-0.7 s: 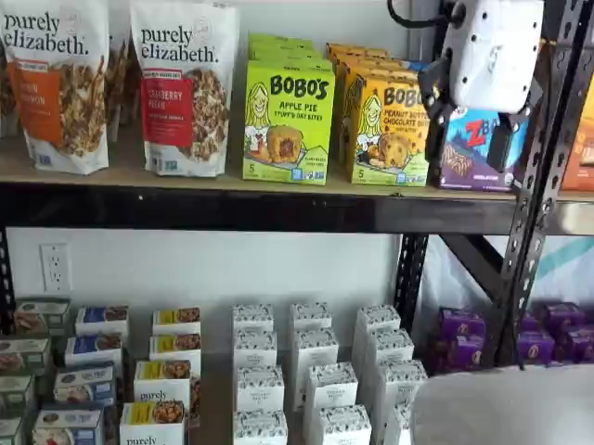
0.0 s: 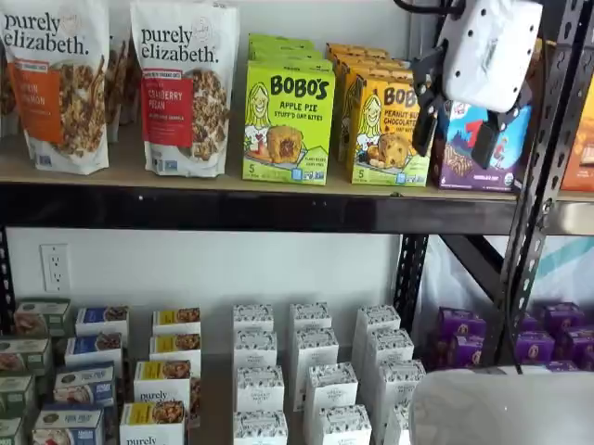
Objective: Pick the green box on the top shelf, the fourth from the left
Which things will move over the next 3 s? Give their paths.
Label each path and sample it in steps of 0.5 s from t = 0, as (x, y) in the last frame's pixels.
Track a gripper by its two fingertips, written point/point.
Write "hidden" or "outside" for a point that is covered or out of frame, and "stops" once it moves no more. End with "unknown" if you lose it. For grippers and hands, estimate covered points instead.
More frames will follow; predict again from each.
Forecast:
white gripper with black fingers: (421, 155)/(484, 167) (407, 142)/(468, 153) (383, 123)/(442, 133) (358, 98)/(416, 108) (342, 83)/(398, 94) (329, 74)/(384, 85) (318, 68)/(373, 79)

